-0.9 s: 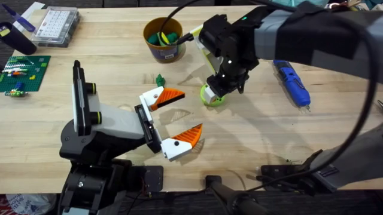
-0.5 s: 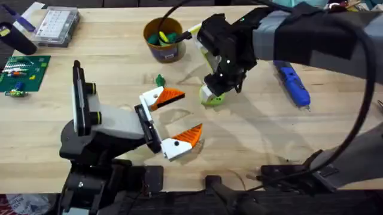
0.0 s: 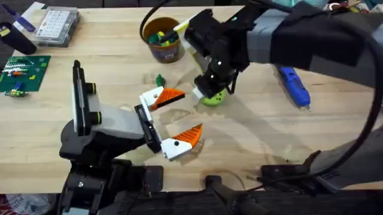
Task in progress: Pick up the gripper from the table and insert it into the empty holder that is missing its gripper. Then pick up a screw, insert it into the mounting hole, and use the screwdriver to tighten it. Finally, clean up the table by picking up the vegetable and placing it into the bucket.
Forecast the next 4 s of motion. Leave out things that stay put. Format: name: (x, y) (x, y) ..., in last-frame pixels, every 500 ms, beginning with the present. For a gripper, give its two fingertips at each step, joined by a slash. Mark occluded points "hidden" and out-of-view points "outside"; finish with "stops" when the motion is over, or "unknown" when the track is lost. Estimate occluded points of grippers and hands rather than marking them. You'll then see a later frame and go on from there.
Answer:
right gripper: (197, 100)/(207, 96) (197, 100)/(207, 96) (198, 101)/(208, 97) (198, 101)/(208, 98) (199, 101)/(208, 97) (200, 100)/(208, 97) (200, 94)/(208, 91) (200, 78)/(210, 77) (199, 63)/(212, 63)

